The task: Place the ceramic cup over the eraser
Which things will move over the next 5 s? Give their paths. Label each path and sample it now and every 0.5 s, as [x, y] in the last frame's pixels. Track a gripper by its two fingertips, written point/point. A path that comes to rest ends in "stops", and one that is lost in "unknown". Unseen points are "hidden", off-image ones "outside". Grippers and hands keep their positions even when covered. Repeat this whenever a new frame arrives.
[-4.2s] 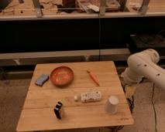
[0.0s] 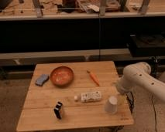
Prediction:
robot's right gripper: [117, 103]/[111, 85] [116, 105]/[110, 87] [117, 105]/[109, 87] [122, 104]/[107, 90] [122, 103]/[103, 95] [121, 104]/[102, 96] [121, 104]/[102, 98] [120, 104]/[101, 98] stops

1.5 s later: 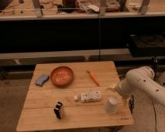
robot's right gripper: [122, 104]/[107, 90] [122, 103]/[103, 95] [121, 104]/[102, 96] [121, 104]/[102, 98] [120, 104]/[101, 98] [120, 104]/[101, 98] stops

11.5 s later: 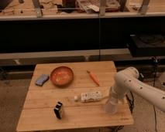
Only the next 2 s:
robot's right gripper: [120, 103]/[102, 99] [121, 104]/[103, 100] [121, 105]/[104, 102] [120, 105]/[103, 102] [118, 105]/[104, 103]

